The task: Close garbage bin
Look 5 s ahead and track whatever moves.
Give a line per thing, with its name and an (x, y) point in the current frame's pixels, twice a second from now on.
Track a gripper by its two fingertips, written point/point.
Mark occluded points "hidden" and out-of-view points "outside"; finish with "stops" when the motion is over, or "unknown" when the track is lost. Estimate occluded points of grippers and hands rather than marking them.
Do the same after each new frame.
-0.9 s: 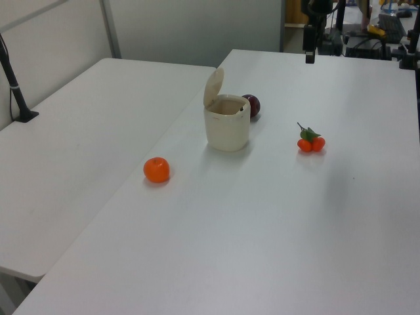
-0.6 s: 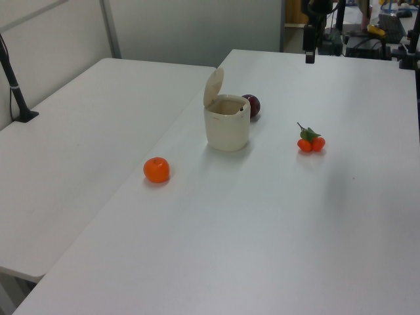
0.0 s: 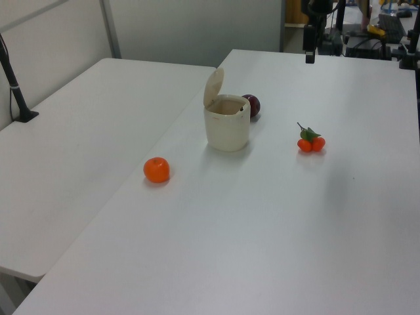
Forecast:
gripper: (318, 47)/(310, 63) (318, 48)/(310, 63) (315, 57)/(312, 64) (313, 61)/(313, 61) (291, 62)/(291, 62) (258, 57)/(258, 57) (230, 54)/(230, 54) (215, 60)/(215, 60) (213, 63)/(213, 63) (213, 66)/(212, 66) (216, 73)/(216, 73)

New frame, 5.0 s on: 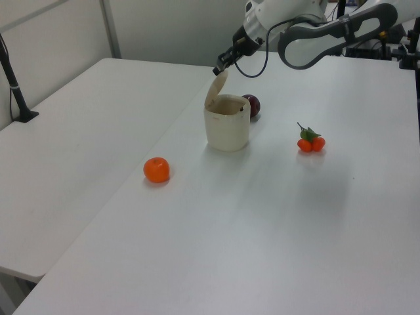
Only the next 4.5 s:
cream garbage bin lid: (217, 89) (223, 98) (226, 103) stops
gripper: (216, 73)/(216, 73) (229, 92)/(229, 92) (233, 101)/(233, 101) (235, 105)/(235, 105) (235, 106)/(235, 106) (235, 106)/(235, 106) (244, 96)/(244, 96) (280, 81)/(280, 81) (312, 57)/(311, 58) (317, 51)/(311, 64)

